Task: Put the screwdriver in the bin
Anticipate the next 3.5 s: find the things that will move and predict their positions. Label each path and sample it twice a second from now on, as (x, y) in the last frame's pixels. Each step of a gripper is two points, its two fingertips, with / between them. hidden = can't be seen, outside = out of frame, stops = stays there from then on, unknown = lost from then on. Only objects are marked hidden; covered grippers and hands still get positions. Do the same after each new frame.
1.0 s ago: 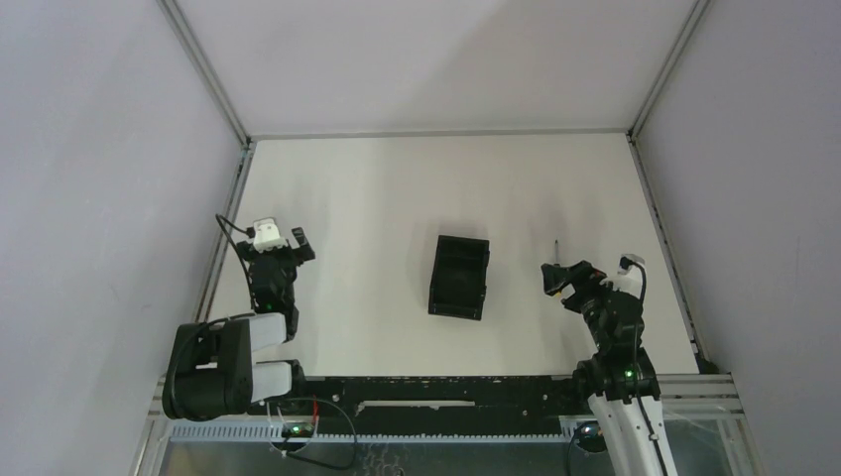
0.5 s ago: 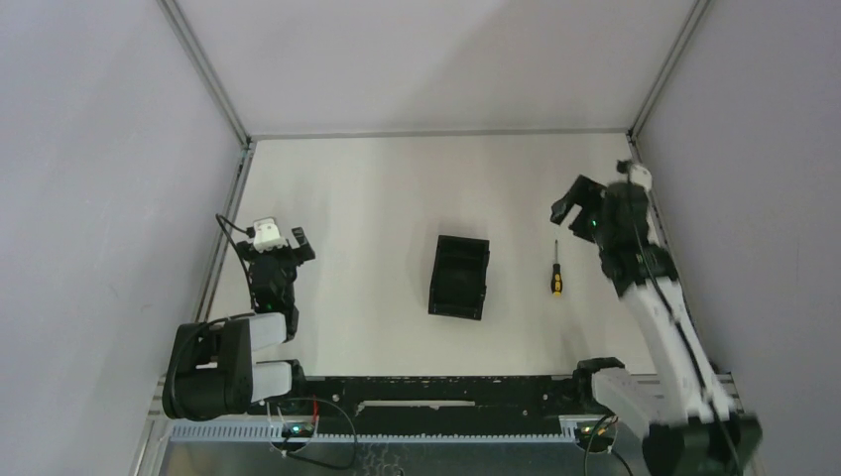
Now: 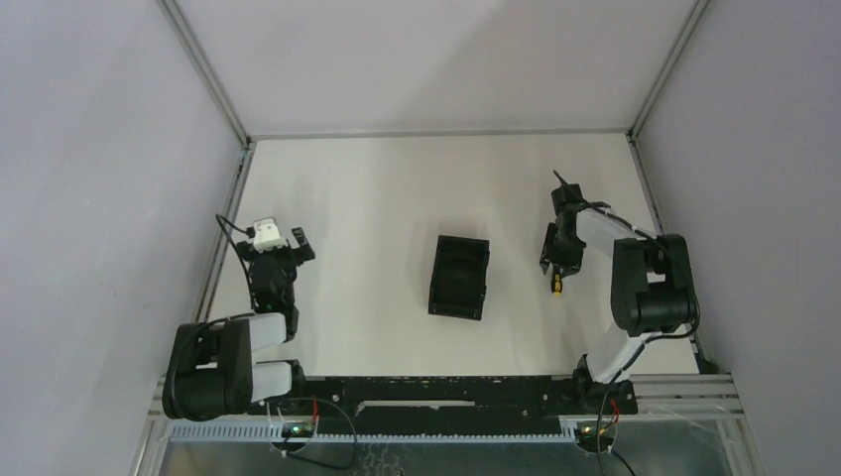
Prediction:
screwdriver with black and yellow handle: (556, 268) (556, 245) (521, 245) (456, 265) (453, 275) stops
right gripper: (544, 271)/(568, 274) (553, 249)/(561, 250) (518, 245)/(528, 246) (451, 264)/(461, 263) (448, 269)/(457, 268) (450, 254)/(470, 255) (475, 255)/(502, 258) (522, 283)/(545, 290)

